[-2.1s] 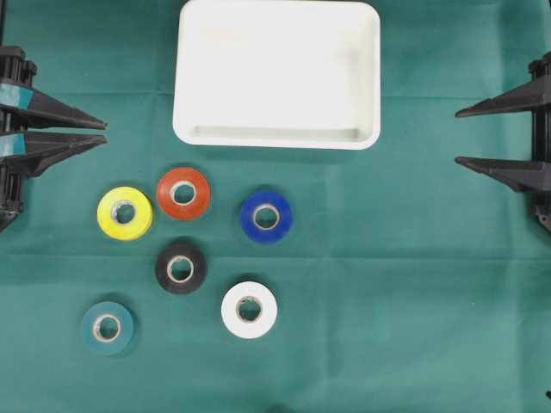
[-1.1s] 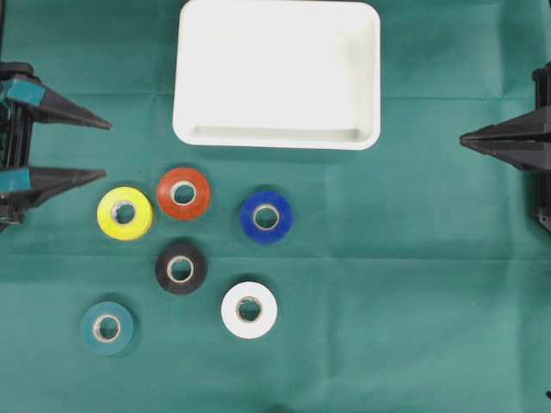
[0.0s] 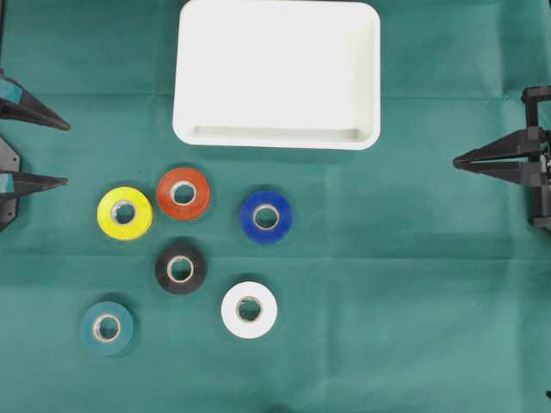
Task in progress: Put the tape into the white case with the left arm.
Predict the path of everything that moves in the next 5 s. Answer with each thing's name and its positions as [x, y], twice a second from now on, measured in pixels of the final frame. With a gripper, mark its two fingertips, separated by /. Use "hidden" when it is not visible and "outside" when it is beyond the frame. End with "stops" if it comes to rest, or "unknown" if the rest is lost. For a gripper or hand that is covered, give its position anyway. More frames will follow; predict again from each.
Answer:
robot's left gripper: [70, 121]/[65, 189] [90, 155]/[76, 220] [91, 158]/[77, 223] [89, 211]/[63, 269] [110, 218]/[84, 277] [168, 238]/[144, 297] [225, 287]/[199, 343] [236, 296]/[211, 351] [249, 302]/[226, 352] [251, 311]/[233, 351] [244, 324]/[237, 339]
robot's right gripper: [469, 153]/[469, 153] [476, 164]/[476, 164] stops

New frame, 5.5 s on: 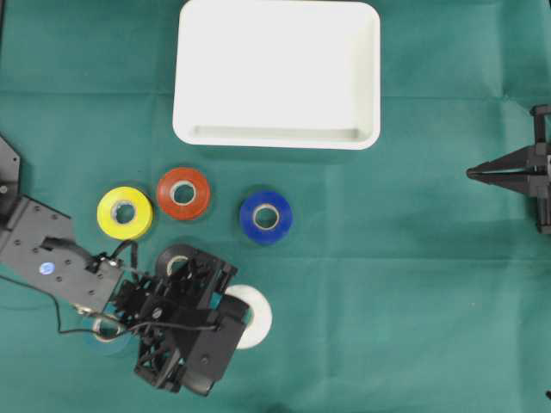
white tape roll: [240, 317] [234, 226] [228, 136] [221, 46] [222, 48] [229, 54] stops
robot's left gripper: [240, 333]/[232, 349] [241, 262]/[236, 279] [229, 123]/[229, 139] [221, 52]/[224, 68] [220, 54]/[223, 69] [212, 38]/[222, 92] [193, 56]/[201, 113] [129, 82]/[136, 140] [127, 142]/[122, 198] [120, 189]/[103, 244] [119, 190]/[102, 246]

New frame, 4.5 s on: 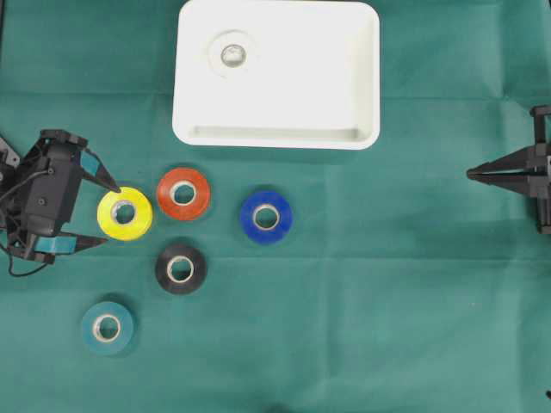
yellow tape roll: [125, 213] [125, 213] [125, 213] [125, 213] [125, 213] [124, 214] [120, 214] [116, 214] [113, 200] [103, 142] [106, 117]
robot's left gripper: [120, 189]/[103, 244] [119, 190]/[102, 246] [112, 195]/[95, 248] [117, 201]/[99, 253] [127, 208]/[110, 258] [124, 219]/[114, 249] [122, 227]/[117, 240] [119, 231]/[114, 245] [112, 220]/[107, 234] [109, 152]/[109, 166] [108, 130]/[109, 144]

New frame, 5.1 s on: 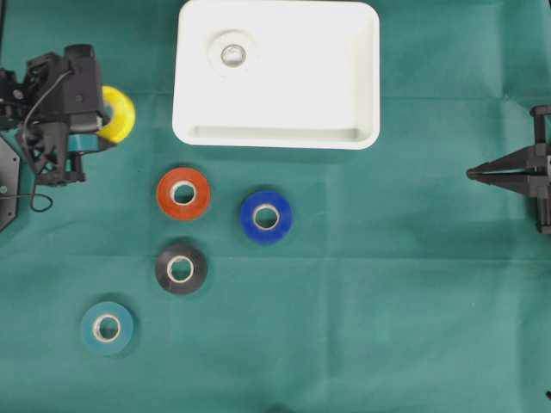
yellow tape roll: [107, 114] [164, 104] [235, 91] [278, 87] [283, 97] [283, 106] stops
robot's left gripper: [114, 128]/[115, 142] [167, 117]/[167, 131] [249, 99]/[249, 113] [289, 92]/[289, 106] [290, 99]/[290, 113] [288, 87]/[288, 127] [244, 83]/[244, 124] [154, 99]/[154, 141] [96, 116]/[96, 158] [86, 122]/[85, 164] [78, 166]/[68, 208]

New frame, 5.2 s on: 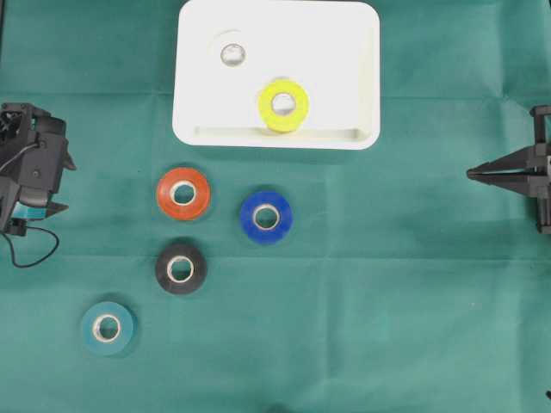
dark blue tape roll: [266, 217] [266, 217] [266, 217] [266, 217] [266, 217] [266, 217] [266, 217] [267, 216] [269, 216] [270, 215] [276, 168]
robot's left gripper: [75, 168]/[66, 209] [97, 172]/[87, 213] [162, 182]/[150, 223] [232, 190]/[221, 231] [266, 206]/[254, 246] [264, 211]/[251, 250] [268, 219]/[256, 256] [271, 222]/[259, 258] [269, 233]/[265, 246] [273, 232]/[269, 246] [272, 218]/[267, 232]

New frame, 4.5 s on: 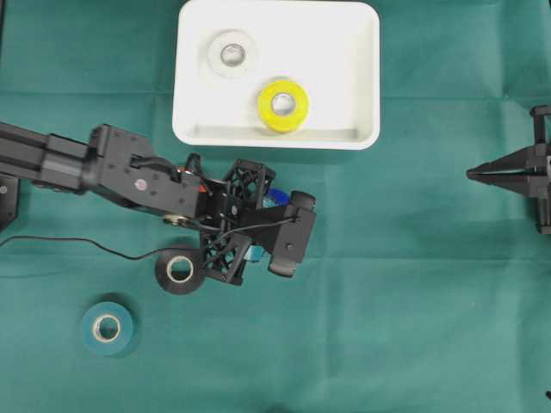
dark blue tape roll: [270, 215] [276, 166] [282, 117] [290, 82] [300, 71] [309, 60] [315, 57] stops
robot's left gripper: [274, 232]/[270, 245] [272, 216]/[267, 230] [294, 142]/[291, 157] [290, 70]/[290, 85] [290, 57]/[290, 71] [290, 42]/[291, 84] [276, 48]/[277, 89] [212, 60]/[214, 103] [164, 77]/[165, 120] [145, 97]/[144, 140] [115, 153]/[106, 196]

